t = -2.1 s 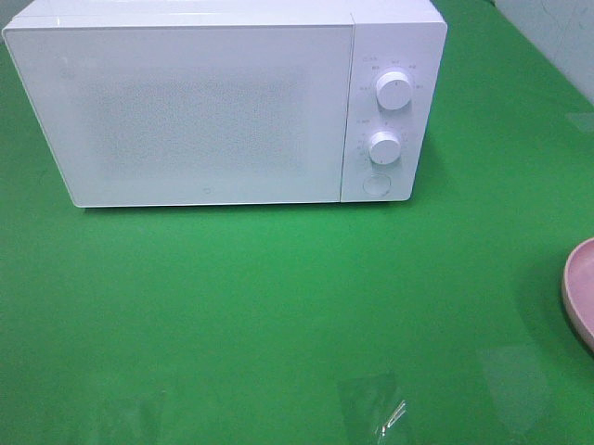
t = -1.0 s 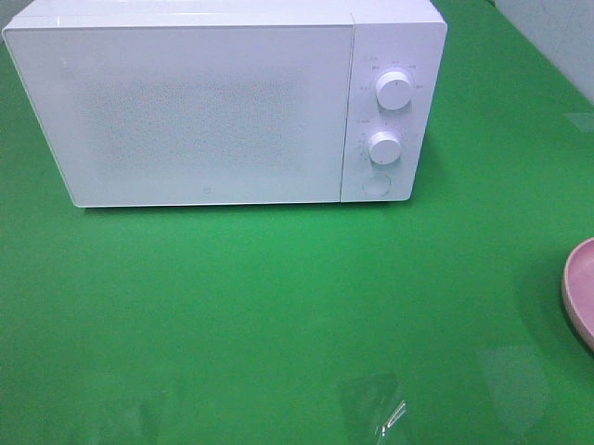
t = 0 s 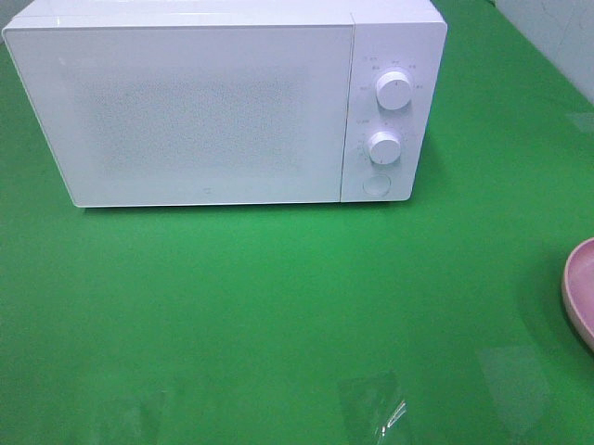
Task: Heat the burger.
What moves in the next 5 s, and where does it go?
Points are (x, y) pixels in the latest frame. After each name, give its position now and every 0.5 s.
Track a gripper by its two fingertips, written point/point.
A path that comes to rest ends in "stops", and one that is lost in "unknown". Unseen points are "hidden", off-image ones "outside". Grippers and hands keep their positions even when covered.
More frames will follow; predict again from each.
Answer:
black robot gripper: outside outside outside (431, 143)/(436, 138) (418, 155)/(424, 151) (401, 170)/(408, 166) (414, 176)/(416, 179) (419, 189)/(419, 196) (407, 203)/(407, 210) (390, 201)/(390, 208) (378, 188)/(378, 195)

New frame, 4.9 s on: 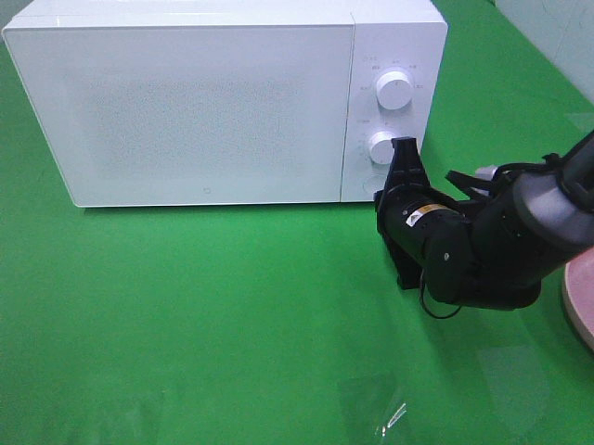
white microwave door: (193, 115) (193, 115) (193, 115) (193, 115) (193, 115) (178, 134) (139, 182) (110, 202) stops
black robot gripper: (380, 194)/(380, 200) (377, 179)/(377, 185) (377, 181)/(377, 187) (376, 181)/(376, 187) (374, 181)/(374, 187) (373, 181)/(373, 187) (373, 181)/(373, 187) (373, 181)/(373, 187) (375, 179)/(375, 185) (355, 210)/(357, 217) (332, 226)/(335, 221)

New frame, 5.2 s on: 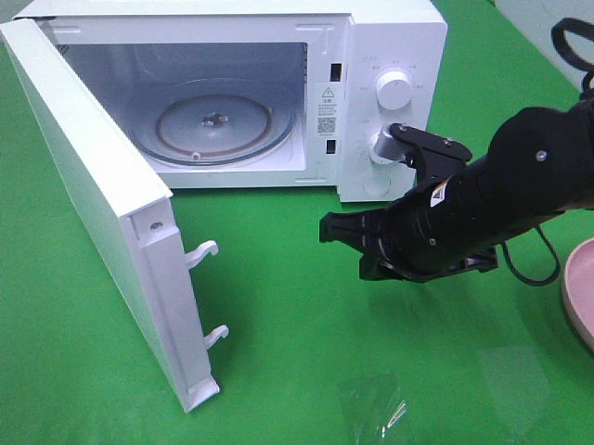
black robot gripper: (323, 233)/(327, 222) (421, 239)/(430, 237) (519, 246)/(532, 251) (579, 261)/(589, 274) (584, 286)/(578, 310) (586, 299)/(572, 331) (591, 302)/(580, 336) (592, 305)/(590, 335) (592, 313)/(592, 334) (592, 324)/(592, 336) (592, 325)/(592, 336)

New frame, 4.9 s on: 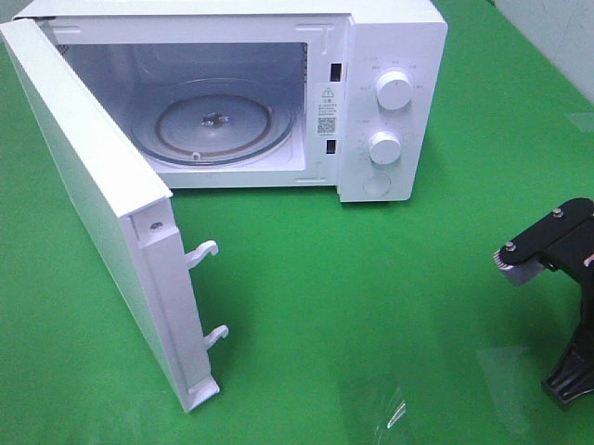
pink plate: hidden (592, 259) (555, 254) (497, 236) (438, 232) (379, 228) (343, 220) (341, 208) (334, 202) (303, 197) (270, 192)
burger with lettuce: hidden hidden (575, 231) (507, 188) (430, 185) (354, 182) (308, 176) (309, 165) (303, 160) (273, 159) (242, 155)
black robot gripper: (592, 329)/(592, 340) (592, 307)/(592, 318) (577, 299)/(576, 311) (533, 282)/(531, 294) (492, 270)/(489, 282) (451, 259)/(447, 270) (428, 244)/(424, 254) (432, 223)/(428, 234) (429, 217)/(424, 227) (390, 209)/(385, 219) (350, 200)/(345, 210)

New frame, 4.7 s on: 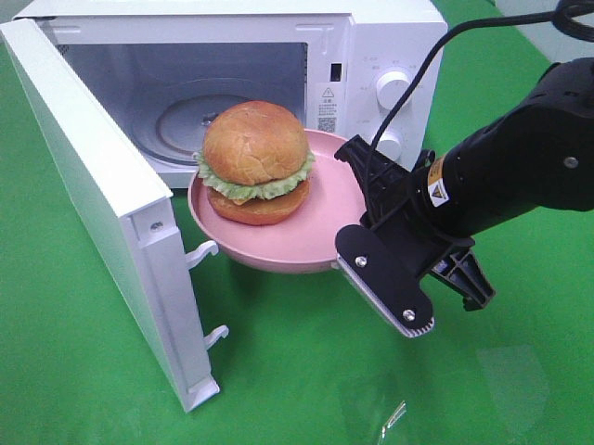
pink plate: (286, 199) (260, 186) (238, 174) (228, 165) (219, 157) (216, 145) (214, 136) (215, 133) stops
burger with lettuce: (255, 163) (233, 150) (213, 137) (208, 126) (202, 116) (200, 105) (197, 100) (198, 100) stops
black robot gripper: (368, 209)/(364, 219) (338, 194)/(333, 203) (309, 180)/(305, 189) (291, 171)/(288, 180) (273, 161)/(270, 171) (259, 149)/(256, 159) (249, 141)/(247, 150) (246, 137)/(244, 148) (248, 134)/(249, 153) (256, 126)/(262, 178) (273, 128)/(283, 201)

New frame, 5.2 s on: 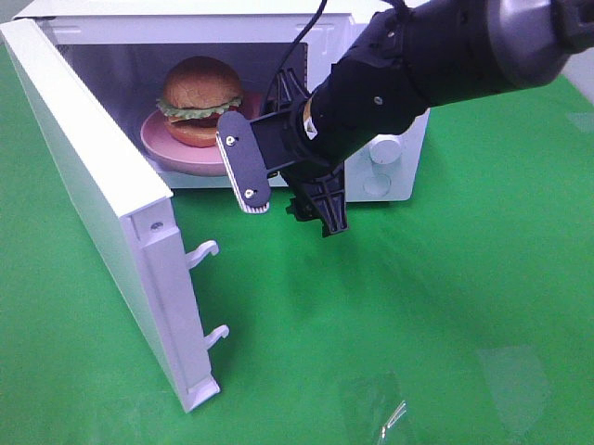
black robot gripper: (283, 132)/(294, 210) (340, 121)/(328, 196) (440, 148)/(426, 203) (522, 207)/(502, 245) (589, 283)/(562, 299) outside outside outside outside outside outside

